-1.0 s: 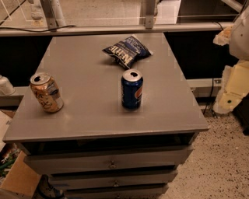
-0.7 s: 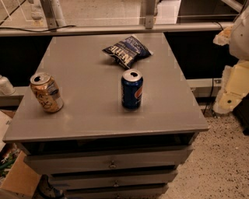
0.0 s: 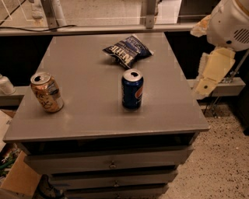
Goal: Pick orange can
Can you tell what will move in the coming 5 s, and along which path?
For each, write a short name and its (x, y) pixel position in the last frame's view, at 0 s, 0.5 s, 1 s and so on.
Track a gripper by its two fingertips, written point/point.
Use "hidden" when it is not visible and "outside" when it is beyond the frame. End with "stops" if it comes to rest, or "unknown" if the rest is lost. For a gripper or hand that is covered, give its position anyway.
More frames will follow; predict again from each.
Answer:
robot gripper: (198, 96)/(192, 32) (160, 89)/(155, 25) (148, 87)/(143, 23) (127, 90)/(126, 24) (101, 94)/(99, 30) (85, 99)/(83, 40) (72, 102)/(70, 49) (65, 105)/(63, 55) (58, 108)/(57, 61) (49, 112)/(49, 66) (41, 111)/(44, 72)

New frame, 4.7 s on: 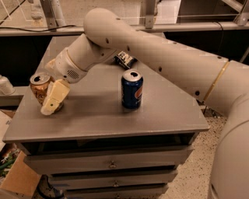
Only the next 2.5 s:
orange can: (47, 93) (46, 93) (47, 94) (50, 87) (57, 67) (62, 54)
robot gripper: (45, 113)/(46, 67) (39, 110)/(43, 74) (39, 106)/(44, 79) (44, 97)/(48, 75) (51, 77)/(55, 55) (56, 64)/(60, 41)

